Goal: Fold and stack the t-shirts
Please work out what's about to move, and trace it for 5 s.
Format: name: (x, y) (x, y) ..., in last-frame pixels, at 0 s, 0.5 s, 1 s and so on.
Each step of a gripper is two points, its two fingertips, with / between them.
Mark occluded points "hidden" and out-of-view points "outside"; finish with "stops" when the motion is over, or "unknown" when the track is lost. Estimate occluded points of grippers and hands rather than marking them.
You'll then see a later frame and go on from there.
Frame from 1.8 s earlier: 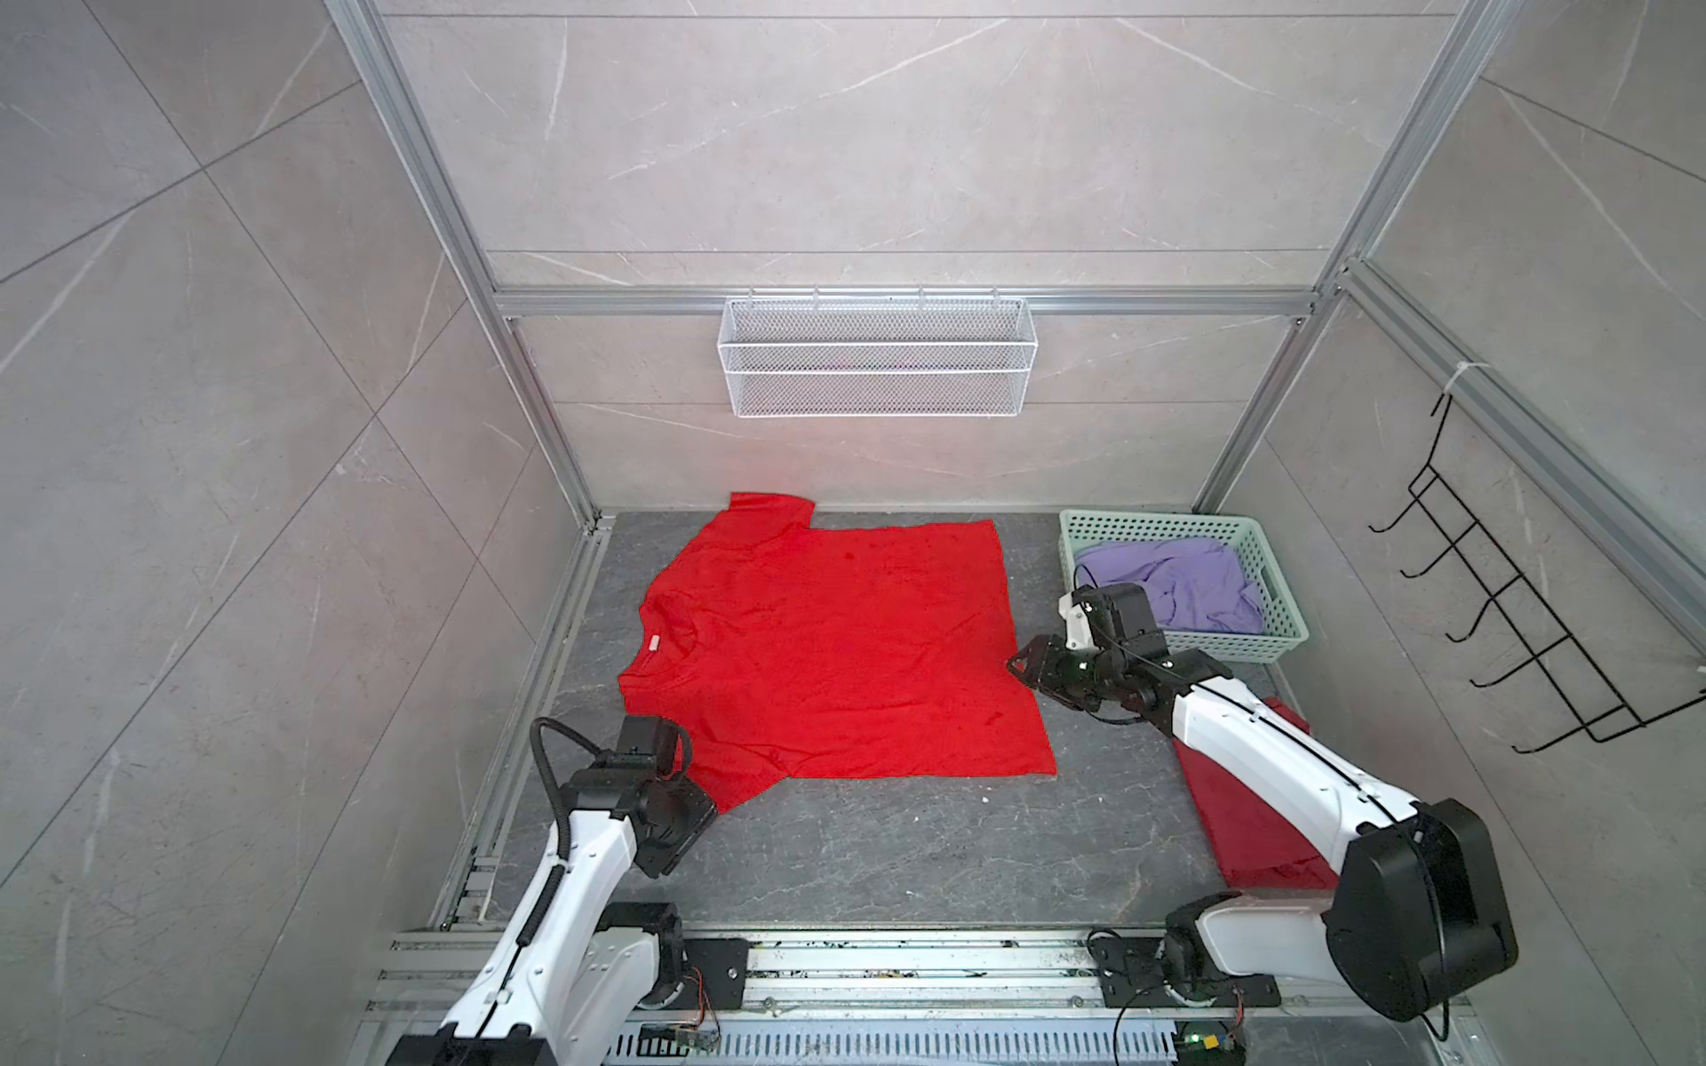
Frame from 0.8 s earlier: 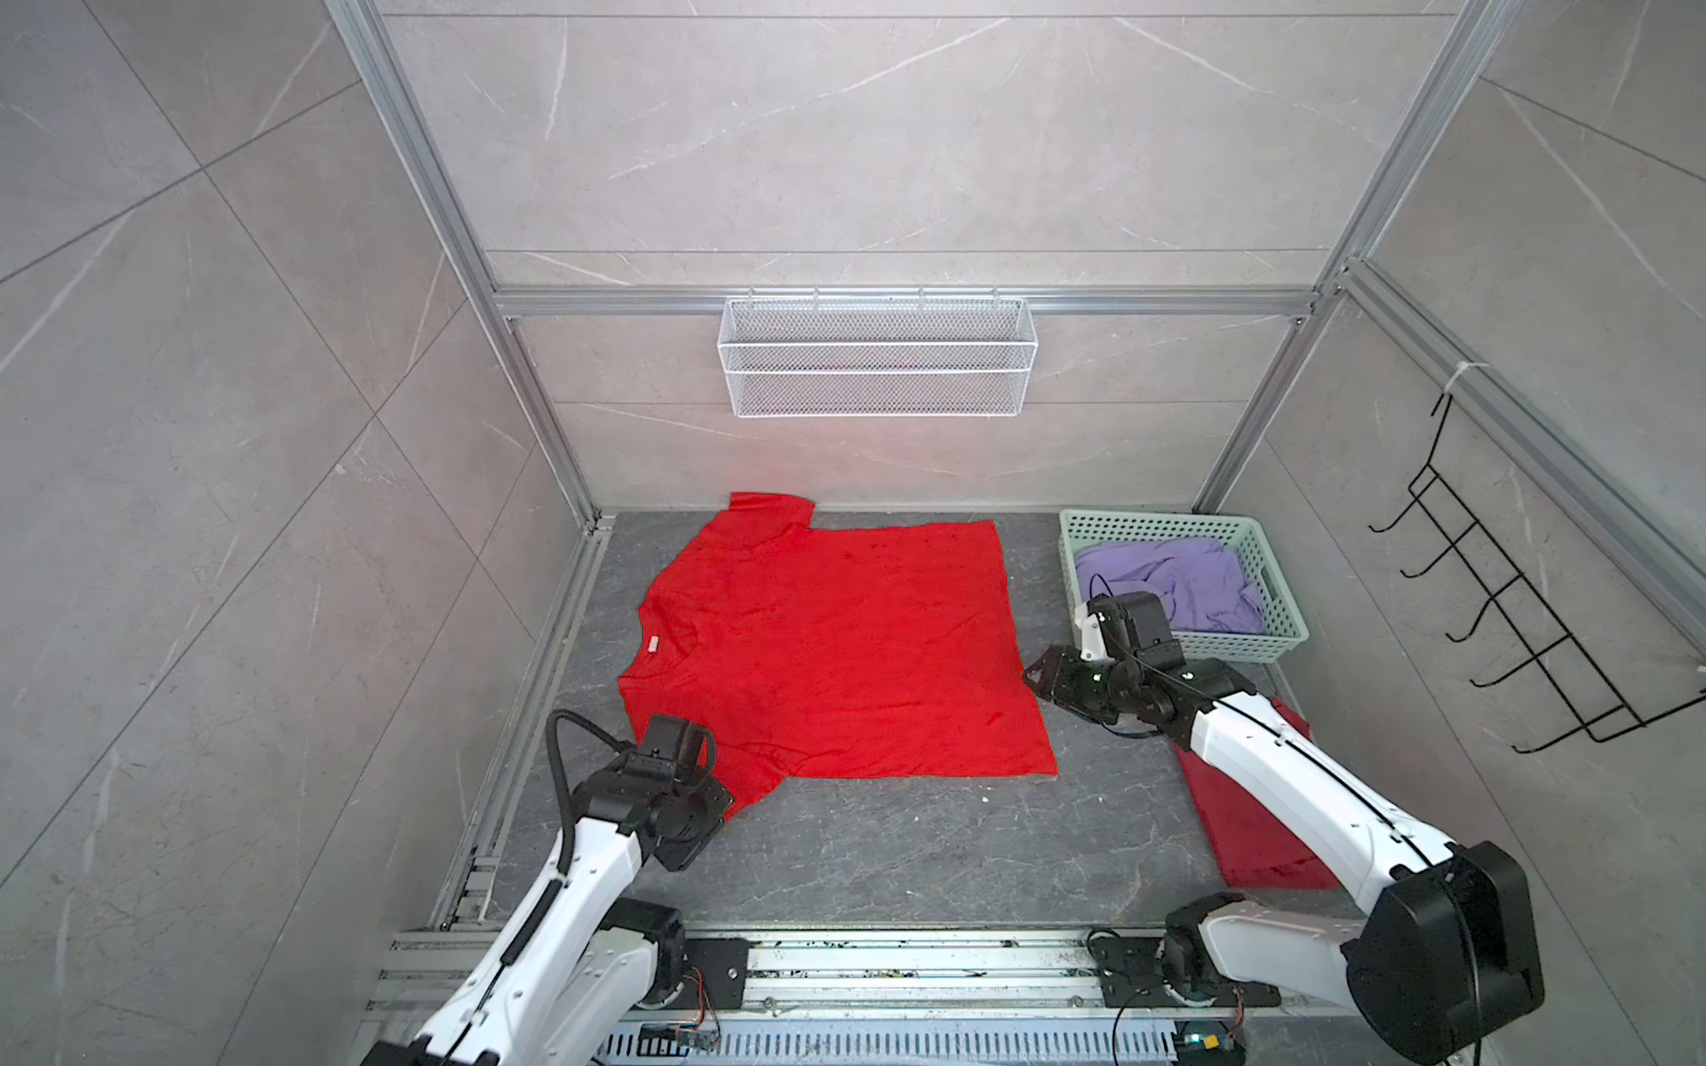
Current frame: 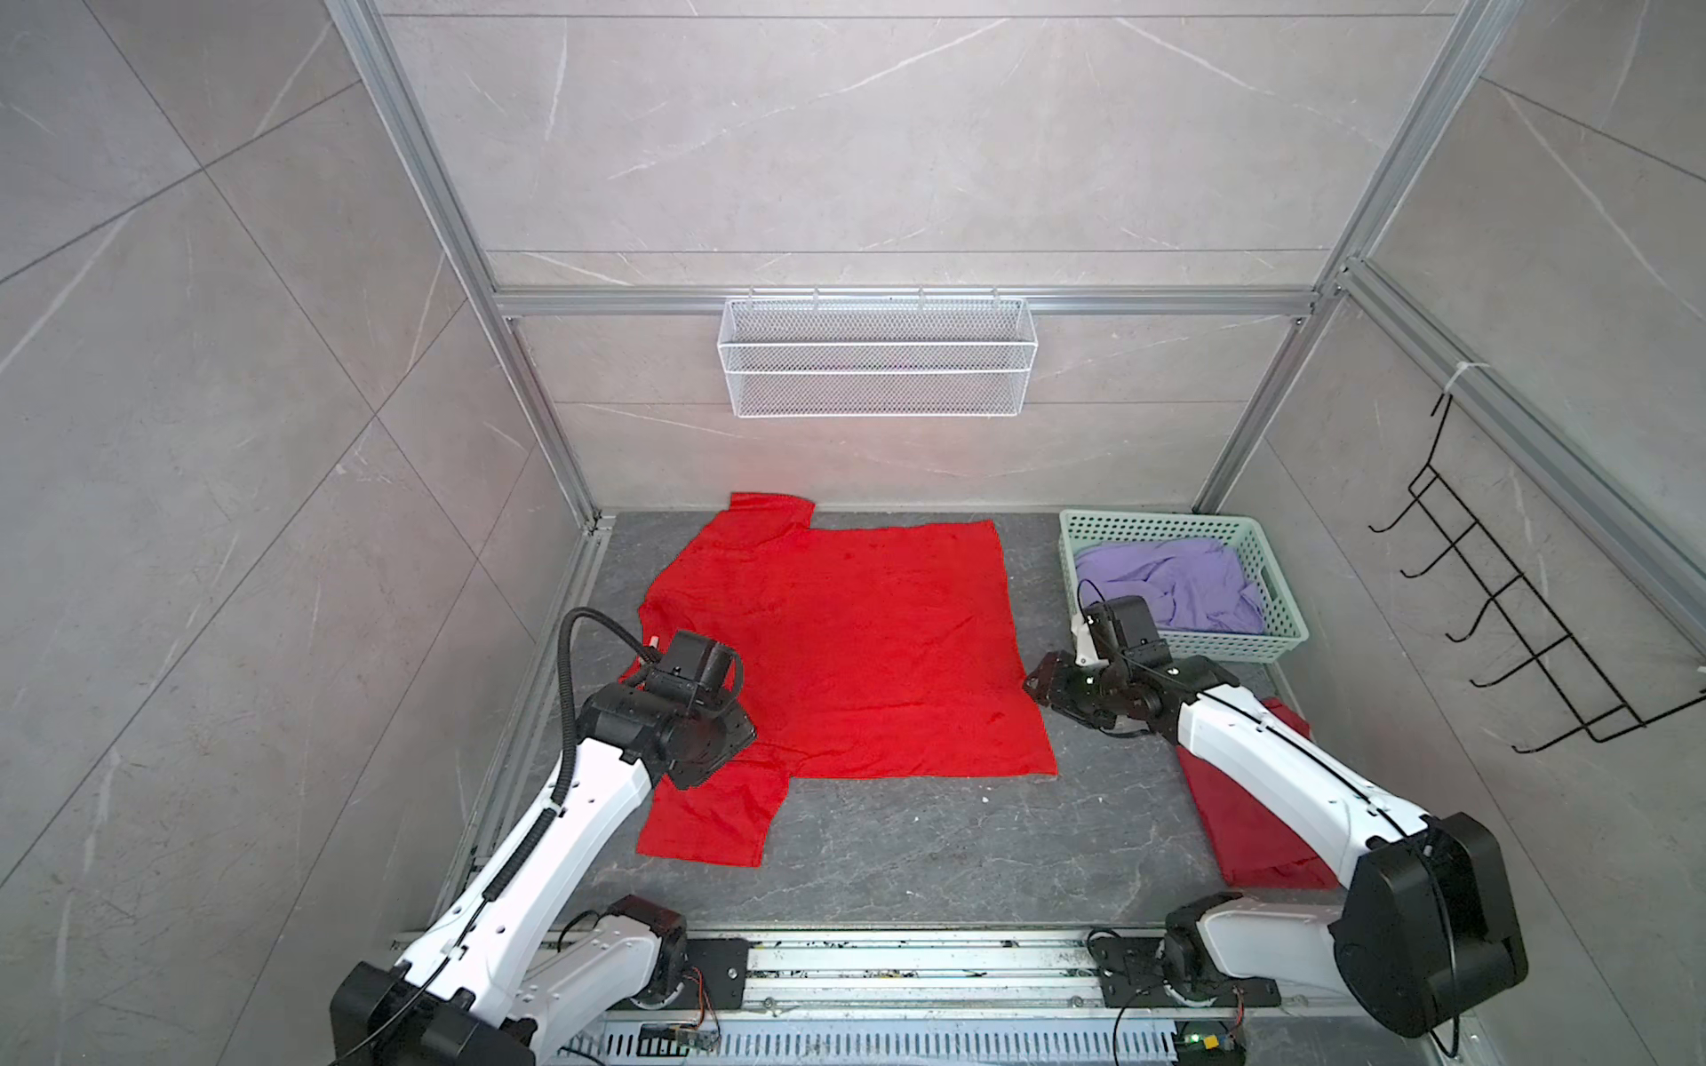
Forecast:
bright red t-shirt: (824, 664) (824, 664) (822, 668) (821, 671) (821, 672) (821, 676) (821, 677) (821, 677) (822, 686) (823, 701) (824, 704)
robot's left gripper: (713, 750)/(740, 727) (690, 821)/(724, 789) (707, 849)/(741, 799) (706, 807)/(745, 756) (687, 848)/(733, 803) (726, 861)/(765, 812) (709, 819)/(755, 770) (685, 743)/(729, 702) (676, 749)/(713, 706) (656, 805)/(691, 754) (650, 673)/(690, 631)
robot's right gripper: (1024, 684)/(1051, 698) (1024, 690)/(1051, 703) (1025, 691)/(1053, 705) (1026, 696)/(1054, 709) (1028, 696)/(1057, 710) (1038, 686)/(1068, 698) (1039, 682)/(1069, 695) (1003, 668)/(1028, 683) (994, 694)/(1019, 710) (1006, 719)/(1031, 735) (1001, 656)/(1027, 672)

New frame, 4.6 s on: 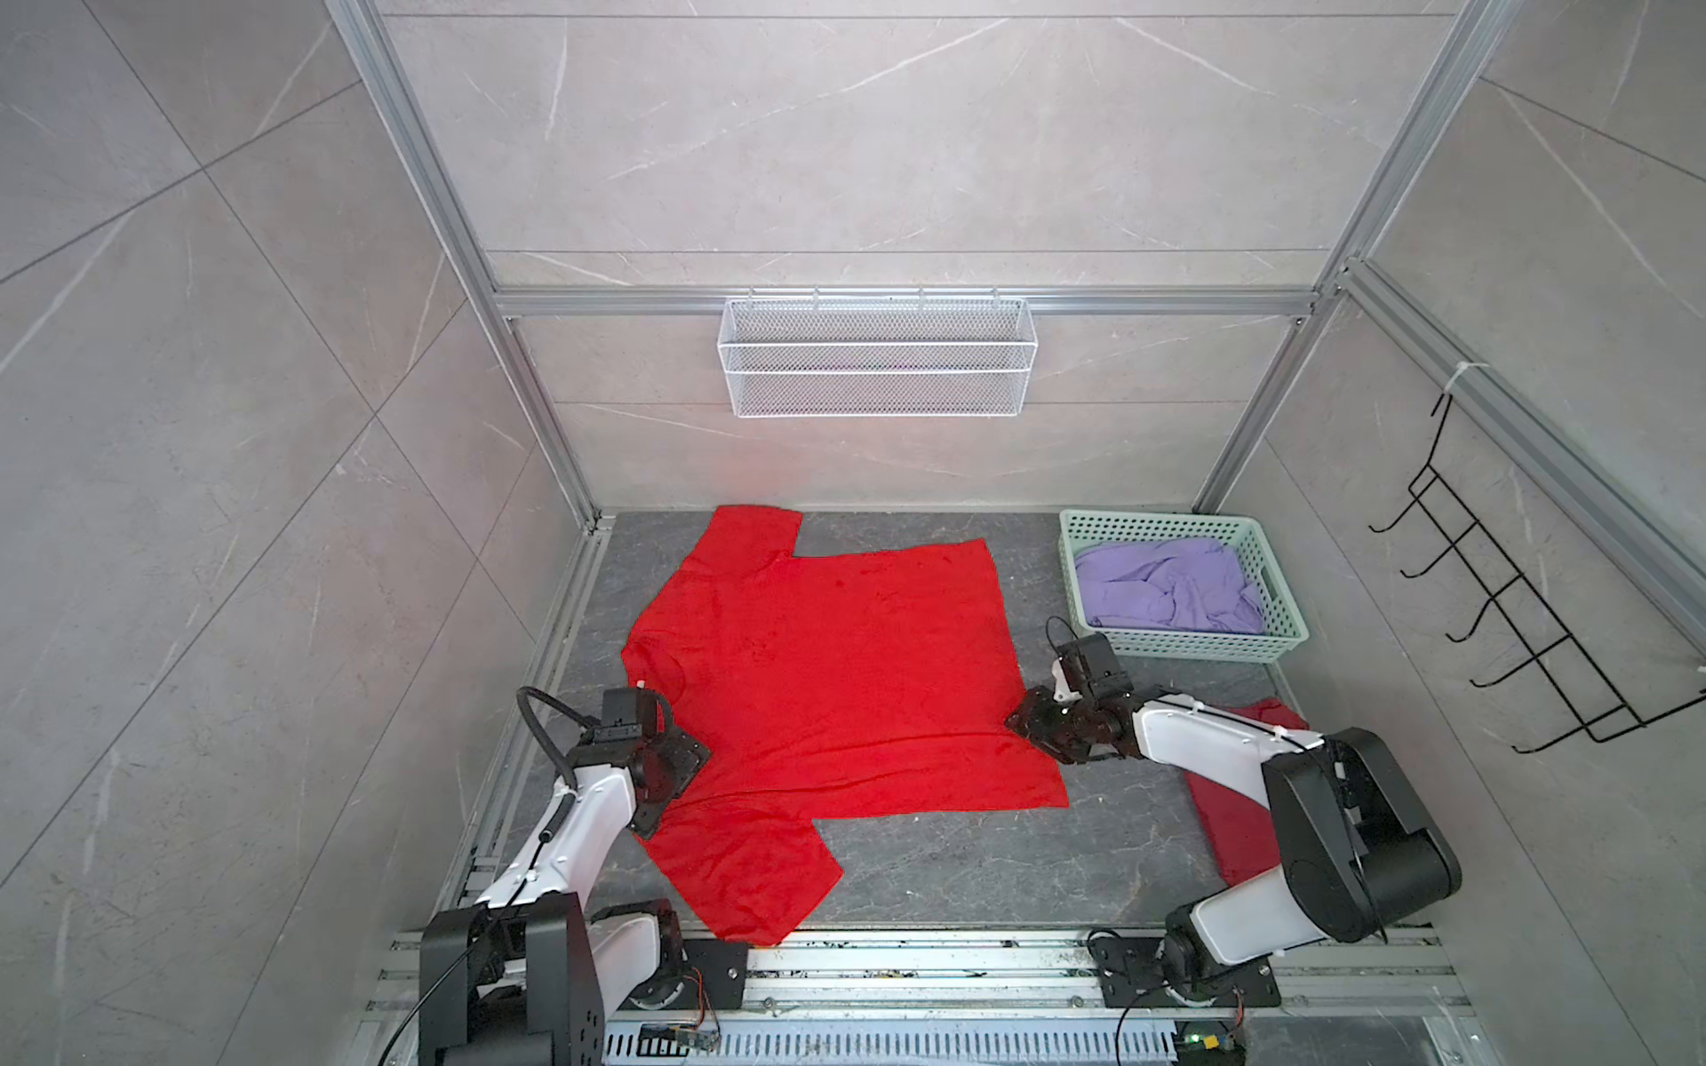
robot's left gripper: (655, 808)/(692, 756) (655, 646)/(695, 607) (684, 573)/(717, 539) (696, 583)/(725, 548) (690, 604)/(720, 569) (682, 639)/(714, 603) (667, 567)/(703, 537) (677, 573)/(711, 548) (714, 565)/(743, 549) (715, 564)/(724, 559) (719, 561)/(719, 561)
robot's right gripper: (1006, 724)/(1032, 740) (989, 616)/(1014, 631) (952, 544)/(976, 559) (944, 554)/(965, 571) (959, 588)/(981, 605) (974, 615)/(998, 630) (988, 576)/(1015, 591) (995, 578)/(1027, 596) (986, 570)/(1016, 588) (982, 576)/(998, 583) (992, 580)/(993, 581)

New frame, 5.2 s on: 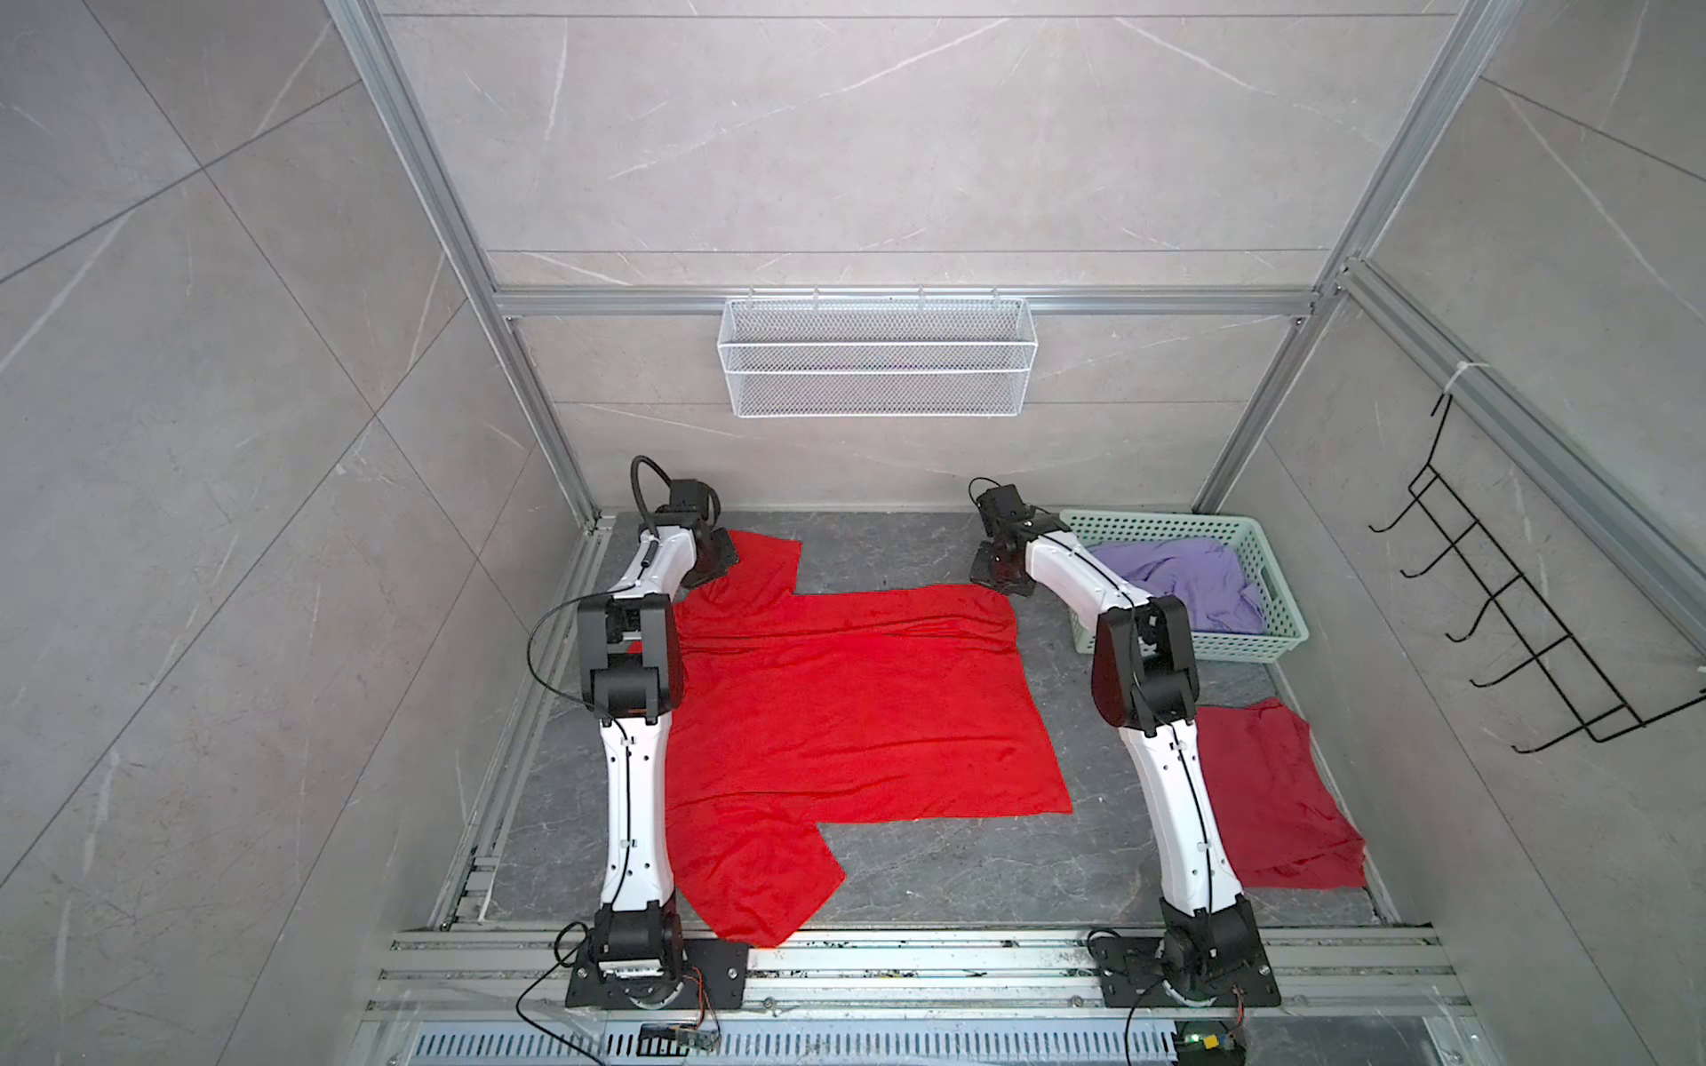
robot's left gripper: (718, 559)/(718, 559) (701, 513)/(701, 513) (688, 516)/(688, 516) (670, 530)/(670, 530) (659, 581)/(660, 581) (653, 594)/(653, 594) (655, 618)/(655, 618) (658, 628)/(659, 627) (660, 658)/(661, 658) (658, 664)/(663, 661) (634, 655)/(663, 635)
robot's right gripper: (997, 578)/(999, 579) (997, 535)/(998, 535) (1000, 524)/(1001, 525) (1006, 549)/(1007, 550) (1008, 568)/(1009, 569) (1007, 580)/(1008, 581) (1007, 585)/(1009, 586) (1007, 587)/(1009, 587) (1010, 604)/(1012, 604) (1020, 613)/(1037, 621) (1005, 600)/(1022, 609)

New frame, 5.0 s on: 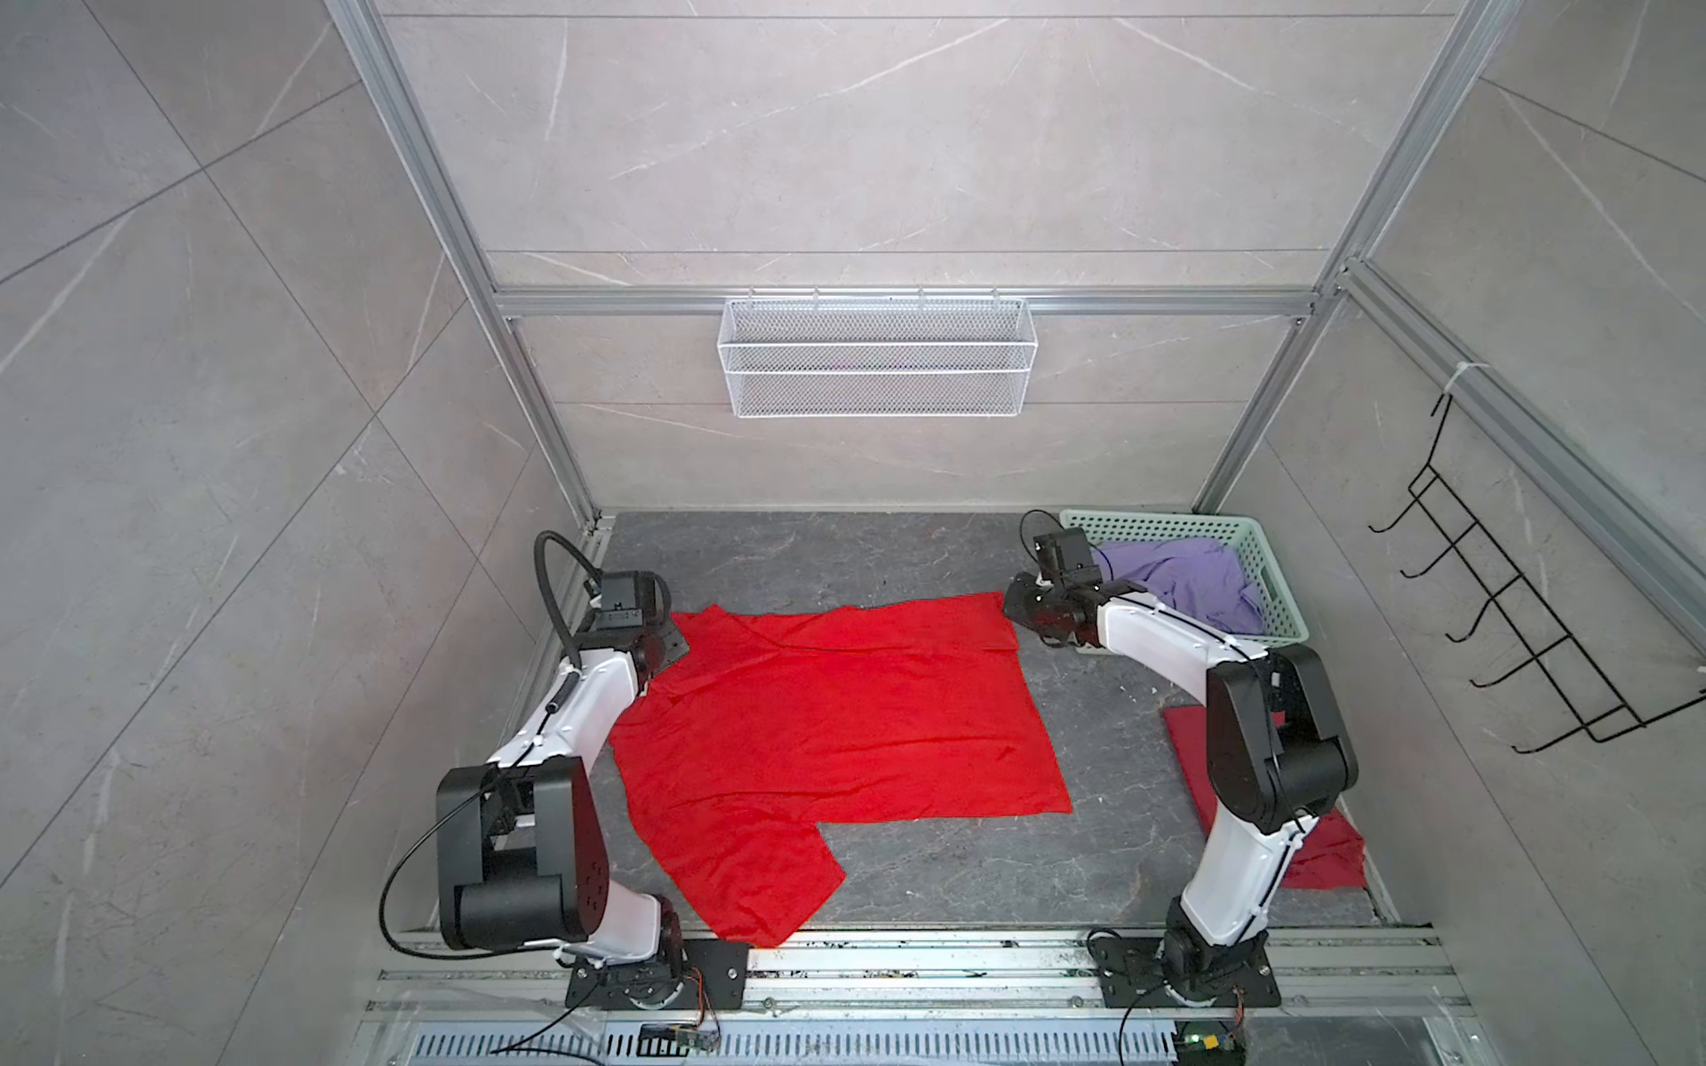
robot's left gripper: (634, 655)/(663, 635) (659, 611)/(685, 597) (704, 604)/(727, 594) (702, 607)/(717, 601) (711, 607)/(711, 607) (703, 593)/(704, 593) (723, 612)/(724, 612) (737, 670)/(762, 664) (675, 654)/(700, 642) (695, 662)/(711, 655) (701, 671)/(706, 669)
robot's right gripper: (1005, 600)/(1022, 609) (952, 612)/(968, 621) stops

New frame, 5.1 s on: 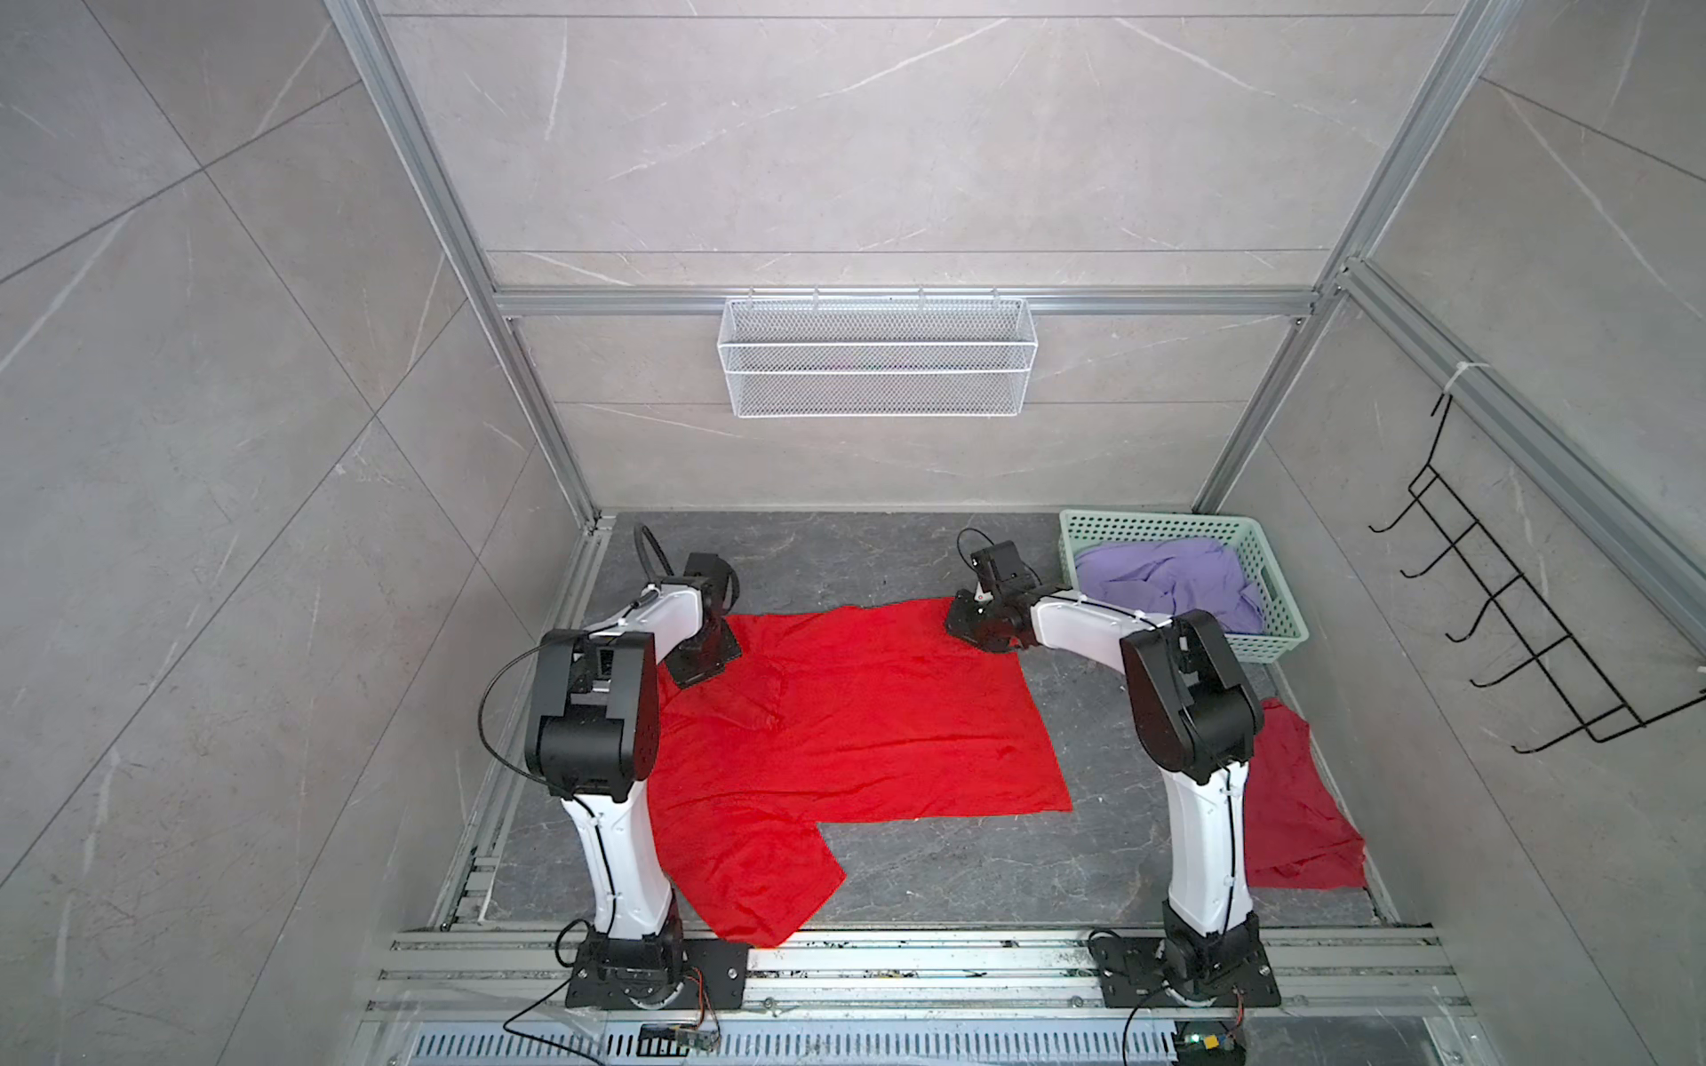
bright red t-shirt: (821, 736) (821, 736) (821, 736) (821, 736) (819, 726) (815, 702) (814, 680) (813, 657) stops
robot's left gripper: (703, 670)/(703, 670) (689, 674)/(690, 674) (665, 719)/(693, 702) (700, 683)/(728, 668) (705, 668)/(728, 653) (707, 605)/(726, 589) (714, 578)/(732, 562) (692, 556)/(718, 535) (662, 709)/(702, 675) (672, 841)/(704, 802) (679, 846)/(705, 810)
robot's right gripper: (945, 623)/(962, 631) (946, 623)/(963, 631) (947, 623)/(964, 631) (961, 617)/(980, 624) (960, 626)/(979, 633) (955, 580)/(970, 589) (951, 548)/(966, 557) (969, 534)/(992, 546) (1008, 635)/(1042, 652) (1023, 725)/(1057, 746) (1026, 721)/(1060, 742)

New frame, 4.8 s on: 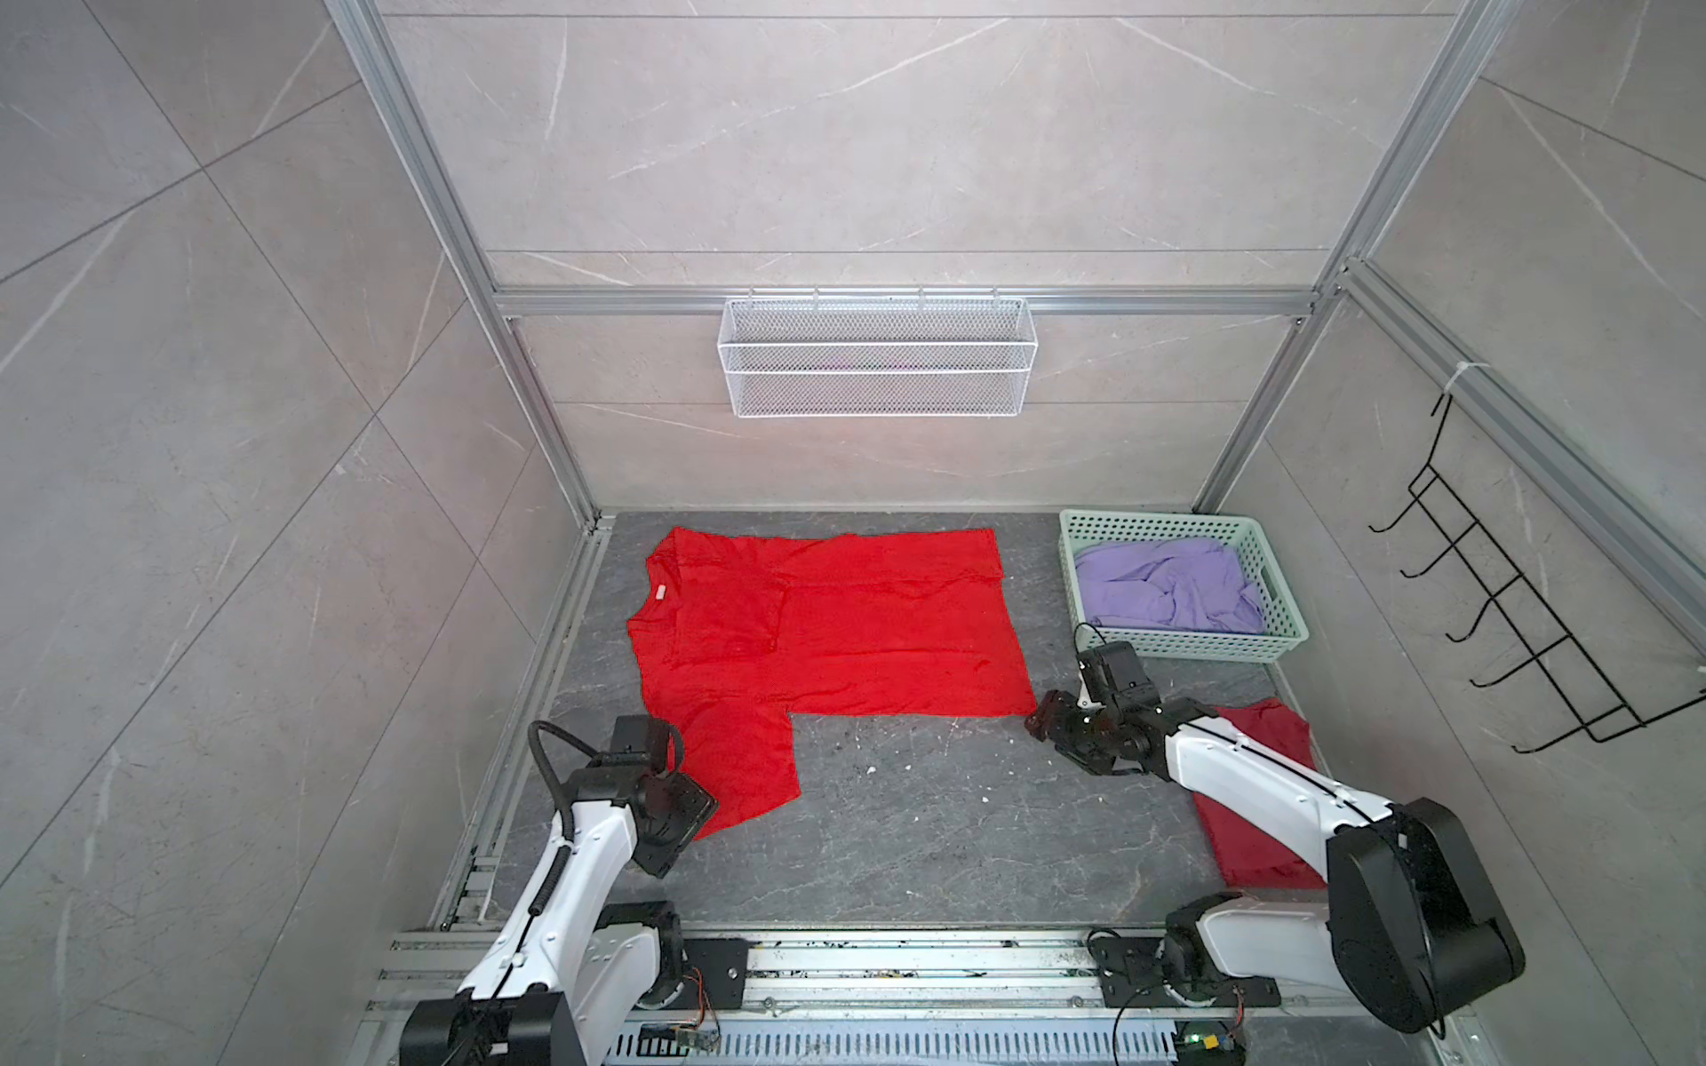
bright red t-shirt: (813, 648) (813, 648) (813, 648) (813, 648) (819, 663) (825, 662) (836, 642) (845, 623) stops
robot's left gripper: (676, 848)/(705, 810) (685, 826)/(698, 809) (691, 818)/(692, 817) (693, 816)/(693, 816) (686, 813)/(686, 812) (677, 770)/(677, 770) (683, 611)/(684, 610) (707, 563)/(707, 563) (687, 559)/(687, 558) (696, 556)/(696, 556) (700, 542)/(702, 541)
robot's right gripper: (1026, 723)/(1060, 744) (1029, 716)/(1063, 738) (1030, 722)/(1063, 748) (1021, 702)/(1036, 718) (1033, 718)/(1035, 720) (1050, 736)/(1052, 738) (1037, 657)/(1039, 658) (1038, 627)/(1039, 628) (1031, 625)/(1032, 626) (1030, 615)/(1031, 616) (1029, 611)/(1034, 616)

